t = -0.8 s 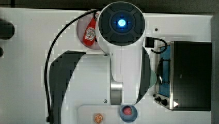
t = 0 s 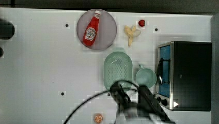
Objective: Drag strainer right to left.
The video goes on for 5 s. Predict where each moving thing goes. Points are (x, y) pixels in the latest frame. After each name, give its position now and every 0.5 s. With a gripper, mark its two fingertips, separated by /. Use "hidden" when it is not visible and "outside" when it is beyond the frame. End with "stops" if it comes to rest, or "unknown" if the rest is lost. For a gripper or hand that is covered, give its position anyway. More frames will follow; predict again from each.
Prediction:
green oval strainer: (118, 72) (118, 72) (118, 72) (116, 71) (113, 71) (108, 72) (98, 74) (87, 74) (78, 74) (68, 74) (58, 73)
robot gripper: (125, 97)/(136, 95) (119, 80)/(129, 80) (115, 71)/(121, 71) (111, 71)/(114, 71) (104, 72)/(107, 72) (96, 72)/(100, 72) (86, 73)/(90, 73) (75, 73)/(78, 73) (65, 72)/(69, 72) (56, 72)/(59, 72) (46, 72)/(49, 72)

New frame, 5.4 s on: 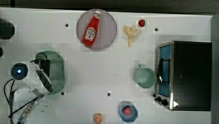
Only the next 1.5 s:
robot gripper: (39, 72)/(42, 72) (37, 68)/(45, 70) (35, 64)/(48, 69) (102, 61)/(120, 63)

